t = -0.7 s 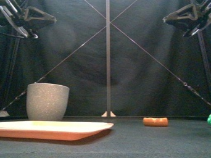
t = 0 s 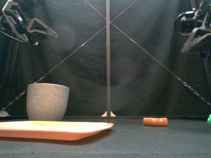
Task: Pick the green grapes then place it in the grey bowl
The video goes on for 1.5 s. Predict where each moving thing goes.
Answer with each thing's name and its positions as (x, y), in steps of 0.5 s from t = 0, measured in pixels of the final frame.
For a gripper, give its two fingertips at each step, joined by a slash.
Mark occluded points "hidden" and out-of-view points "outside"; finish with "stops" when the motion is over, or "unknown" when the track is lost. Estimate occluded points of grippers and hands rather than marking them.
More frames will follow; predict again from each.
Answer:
left gripper: (58, 35)/(57, 37) (58, 39)/(57, 41) (58, 42)/(57, 44) (57, 44)/(56, 45)
right gripper: (182, 51)/(184, 52) (209, 67)/(210, 67) outside outside

